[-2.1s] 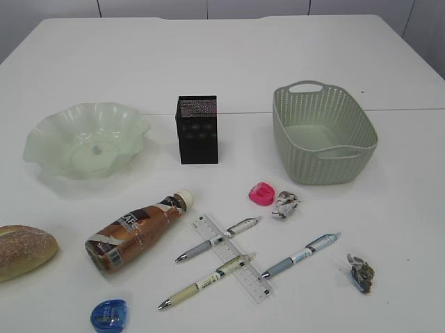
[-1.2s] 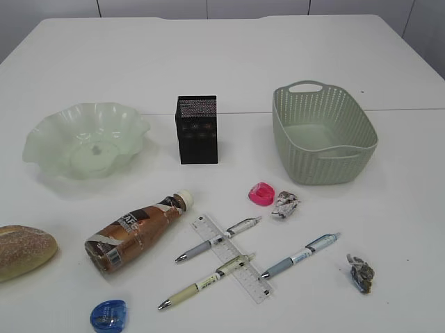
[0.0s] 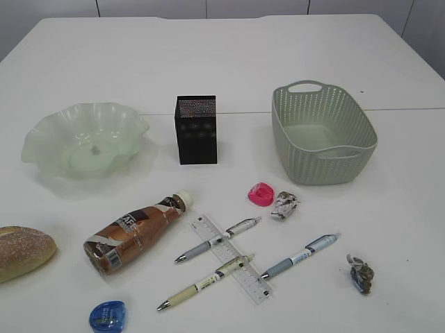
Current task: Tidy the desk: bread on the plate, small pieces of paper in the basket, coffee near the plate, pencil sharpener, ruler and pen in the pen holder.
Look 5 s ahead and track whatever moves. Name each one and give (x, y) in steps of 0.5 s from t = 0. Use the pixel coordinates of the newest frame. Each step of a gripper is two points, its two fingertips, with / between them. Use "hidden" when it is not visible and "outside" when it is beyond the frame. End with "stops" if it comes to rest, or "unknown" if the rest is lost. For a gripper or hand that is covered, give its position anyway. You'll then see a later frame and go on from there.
bread roll: (19, 253) (14, 258) (14, 258) (14, 258) (14, 258) (14, 258) (14, 258) (14, 258) (14, 258) (13, 259) (13, 262)
robot's left gripper: outside outside outside outside outside/(2, 203) outside/(6, 216) outside/(2, 226) outside/(8, 236) outside/(10, 248) outside/(17, 267) (2, 253)/(17, 270)

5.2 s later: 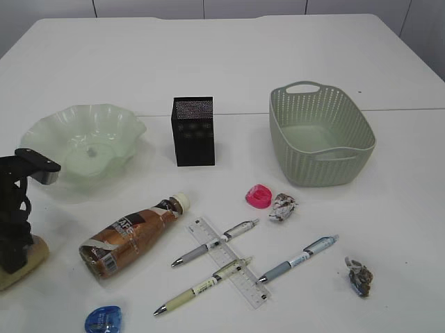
bread roll: (13, 262) (3, 265) (14, 193) (35, 124) (67, 110) (82, 118) (89, 137) (97, 138) (105, 140) (111, 142) (111, 142)
robot's left gripper: (1, 255)/(13, 266) outside outside/(9, 196) (40, 102)/(55, 102) (71, 100)/(85, 101) (80, 109)/(101, 111) (74, 103)/(106, 106) (54, 102)/(89, 106) (8, 159)/(46, 162) outside/(30, 176) outside/(24, 179)
robot's right gripper: outside outside outside outside outside outside outside outside outside outside (426, 241)/outside

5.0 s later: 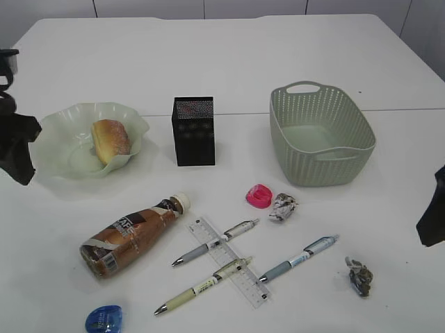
dark crumpled paper: (359, 277) (359, 277) (359, 277) (359, 277) (359, 277) (359, 277) (359, 277) (362, 278) (362, 279) (368, 282) (378, 249)
robot's left gripper: outside/(26, 176) outside outside outside outside outside outside stops
robot's right gripper: (429, 241)/outside (395, 247)/(443, 250) (364, 259)/(410, 258) (353, 272)/(396, 271) (344, 273)/(386, 272) (339, 271)/(380, 271) (340, 278)/(380, 277) (347, 277)/(373, 277) (359, 277)/(361, 277) (368, 283)/(369, 283) (383, 250)/(383, 250)

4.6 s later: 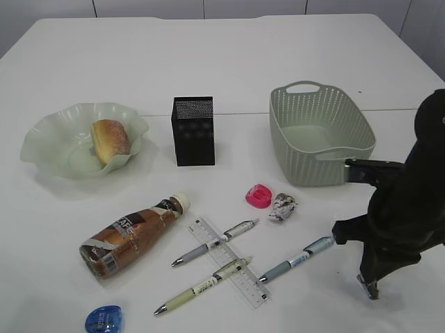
dark crumpled paper: (369, 282) (379, 244) (355, 141) hidden hidden hidden hidden hidden hidden hidden hidden
robot's right gripper: (369, 279)/(370, 279) (381, 242)/(382, 242) (354, 133)/(355, 133) (324, 114)/(326, 114) (307, 121)/(335, 120) (314, 132)/(345, 130) (304, 100)/(332, 97) (291, 159)/(319, 155) (274, 172)/(302, 171) (273, 201)/(299, 199) (272, 210)/(297, 208)

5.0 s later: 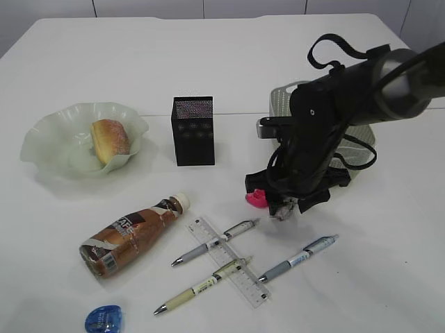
light crumpled paper: (283, 207) (285, 207) (285, 210) (287, 209) (291, 196) (301, 127) (310, 82) (318, 113) (330, 142) (337, 156) (337, 156)
robot's left gripper: outside outside outside outside outside outside outside outside outside outside outside/(5, 151)
robot's right gripper: (272, 211)/(297, 209) (272, 214)/(297, 212) (276, 212)/(290, 210) (287, 215)/(287, 215) (294, 203)/(294, 203) (281, 134)/(281, 134) (332, 72)/(332, 72) (328, 95)/(336, 95) (320, 91)/(344, 90) (340, 111)/(366, 108) (315, 118)/(340, 117)

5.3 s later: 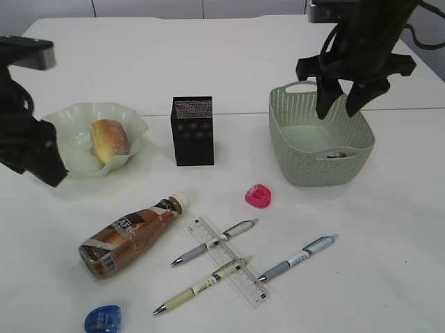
brown coffee bottle: (131, 237) (131, 237) (131, 237) (131, 237) (128, 236) (123, 235) (117, 234) (88, 223) (31, 196) (4, 175) (0, 166)
robot's left gripper: (34, 170)/(61, 181) (89, 171)/(116, 188) (127, 183)/(152, 200) (130, 209)/(154, 227) (136, 230)/(158, 248) (131, 233)/(149, 250) (125, 243)/(137, 255) (94, 215)/(109, 224) (19, 181)/(40, 188) outside/(8, 155) outside/(10, 128)
robot's right gripper: (325, 115)/(351, 113) (369, 143)/(397, 137) (386, 123)/(418, 119) (394, 112)/(427, 109) (395, 113)/(427, 110) (394, 114)/(427, 110) (394, 114)/(427, 110) (394, 114)/(427, 110) (394, 114)/(427, 110) (395, 114)/(427, 109) (405, 112)/(438, 106)

